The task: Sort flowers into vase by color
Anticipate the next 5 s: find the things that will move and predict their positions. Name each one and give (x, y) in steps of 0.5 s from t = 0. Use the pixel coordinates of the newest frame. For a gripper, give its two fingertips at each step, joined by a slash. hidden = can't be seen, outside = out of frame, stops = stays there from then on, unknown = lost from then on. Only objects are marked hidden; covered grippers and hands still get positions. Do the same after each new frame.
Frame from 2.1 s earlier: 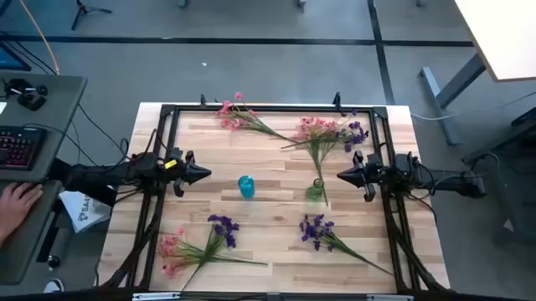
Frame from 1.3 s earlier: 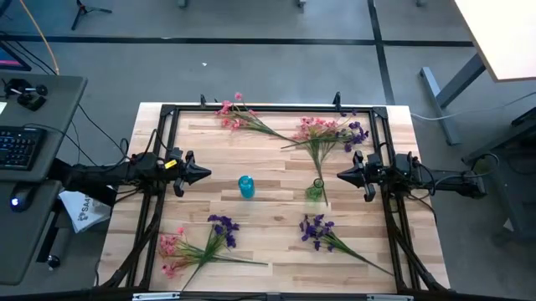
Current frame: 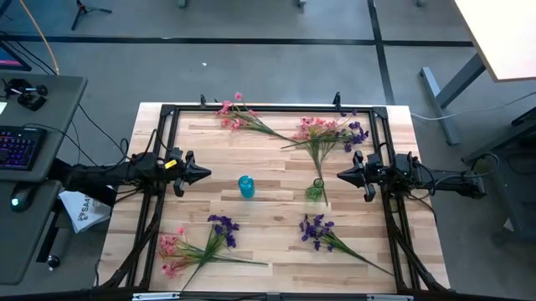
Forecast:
purple flower bunch: (332, 239) (332, 239) (332, 239) (332, 239) (332, 239) (332, 239) (332, 239) (332, 239) (332, 239) (321, 238) (307, 236)
robot's right gripper: (337, 175)/(337, 175) (337, 175)/(337, 175) (337, 175)/(337, 175) (374, 141)/(374, 141) (328, 203)/(328, 203) (353, 249)/(358, 238) (350, 253)/(357, 241) (349, 253)/(354, 241) (346, 256)/(351, 243) (345, 253)/(350, 242) (320, 243)/(320, 243)

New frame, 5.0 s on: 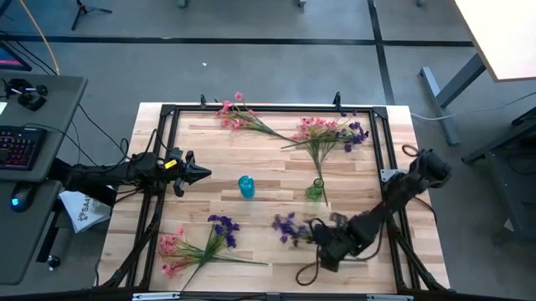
purple flower bunch: (307, 236) (324, 193) (342, 150) (346, 143) (346, 145) (345, 150) (341, 163) (340, 166) stops
robot's left gripper: (211, 173)/(211, 173) (211, 173)/(211, 173) (211, 173)/(211, 173) (211, 173)/(211, 173) (211, 173)/(211, 173) (211, 173)/(211, 173) (210, 171)/(210, 171) (207, 159)/(207, 159) (196, 149)/(196, 149) (215, 182)/(214, 183) (190, 241)/(192, 243)
robot's right gripper: (320, 243)/(320, 243) (290, 197)/(290, 197) (322, 158)/(322, 158) (333, 155)/(333, 155) (331, 157)/(331, 157) (329, 163)/(332, 156) (328, 178)/(331, 165) (341, 191)/(343, 178) (361, 208)/(364, 199) (355, 200)/(359, 190) (355, 199)/(359, 188)

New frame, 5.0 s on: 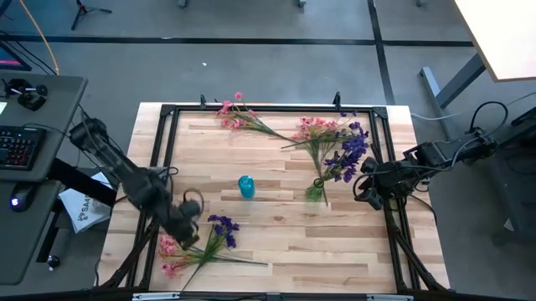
purple flower bunch: (214, 243) (214, 243) (214, 243) (214, 243) (215, 243) (216, 241) (216, 241) (218, 233) (224, 193) (257, 165) (305, 154)
robot's left gripper: (190, 241)/(192, 243) (203, 260)/(205, 261) (221, 266)/(221, 267) (210, 268)/(212, 273) (207, 256)/(215, 266) (206, 245)/(215, 254) (208, 243)/(217, 252) (211, 242)/(216, 246) (216, 220)/(216, 220) (268, 173)/(268, 174) (319, 165)/(319, 165)
robot's right gripper: (355, 199)/(359, 188) (355, 197)/(359, 187) (355, 197)/(359, 187) (355, 198)/(359, 187) (352, 199)/(357, 187) (352, 199)/(358, 187) (352, 199)/(358, 187) (352, 199)/(358, 187) (352, 201)/(354, 192) (349, 175)/(351, 169) (348, 166)/(350, 159)

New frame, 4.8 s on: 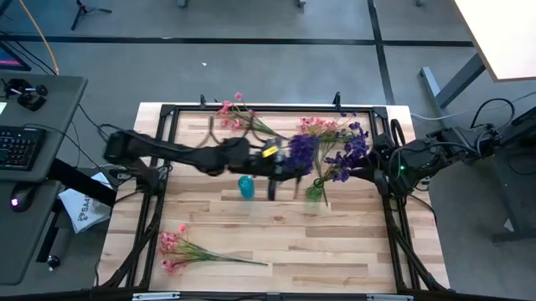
purple flower bunch: (301, 159) (311, 145) (312, 146) (313, 151) (315, 157) (316, 162) (317, 166) (316, 170) stops
robot's left gripper: (309, 171)/(309, 172) (319, 153)/(319, 153) (320, 153)/(320, 153) (320, 158)/(320, 158) (319, 161)/(320, 165) (318, 166)/(319, 176) (318, 164)/(319, 177) (296, 162)/(298, 174) (280, 125)/(285, 134) (285, 132)/(290, 141) (284, 139)/(288, 148)
robot's right gripper: (349, 172)/(350, 164) (348, 166)/(350, 159) (348, 165)/(350, 157) (348, 165)/(350, 157) (347, 163)/(349, 155) (344, 161)/(346, 154) (349, 150)/(351, 142) (350, 147)/(353, 139) (365, 127)/(366, 118) (366, 119)/(368, 110) (366, 115)/(370, 107)

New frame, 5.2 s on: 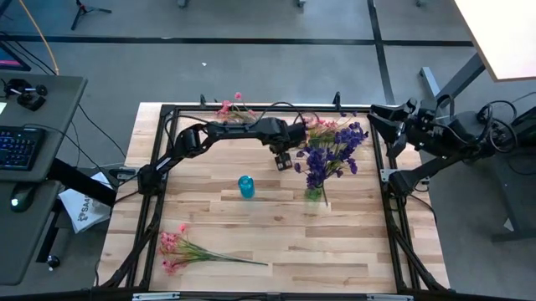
purple flower bunch: (338, 136) (338, 136) (338, 136) (338, 136) (337, 136) (335, 133) (327, 76) (318, 36) (335, 40) (345, 54) (353, 70)
robot's left gripper: (278, 146)/(282, 156) (282, 145)/(286, 153) (281, 140)/(285, 146) (284, 144)/(286, 150) (283, 147)/(284, 149) (280, 147)/(280, 147) (268, 112)/(268, 112) (263, 97)/(263, 97) (283, 116)/(283, 116) (291, 132)/(291, 132) (294, 138)/(294, 138)
robot's right gripper: (366, 115)/(370, 108) (366, 116)/(369, 109) (360, 120)/(363, 113) (357, 122)/(361, 114) (357, 122)/(361, 114) (358, 121)/(362, 113) (360, 118)/(363, 111) (335, 114)/(339, 106) (321, 100)/(326, 90) (307, 103)/(312, 93) (307, 101)/(310, 95)

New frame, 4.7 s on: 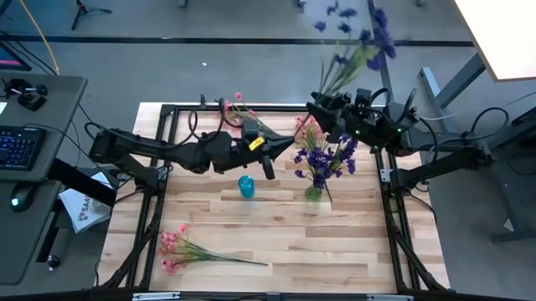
purple flower bunch: (348, 60) (356, 76) (363, 93) (371, 109) (373, 155) (371, 185) (353, 184) (335, 175) (327, 169) (328, 168) (335, 176)
robot's left gripper: (294, 138)/(294, 138) (293, 138)/(293, 138) (275, 123)/(278, 128) (249, 118)/(255, 126) (251, 118)/(257, 125) (252, 116)/(258, 123) (254, 116)/(260, 123) (253, 117)/(259, 125) stops
robot's right gripper: (306, 103)/(311, 94) (308, 99)/(309, 97) (340, 84)/(340, 84) (337, 160)/(336, 160) (350, 209)/(350, 209) (339, 202)/(339, 202) (323, 180)/(323, 180) (319, 174)/(319, 174) (314, 177)/(314, 177) (315, 172)/(316, 170) (314, 178)/(319, 164)

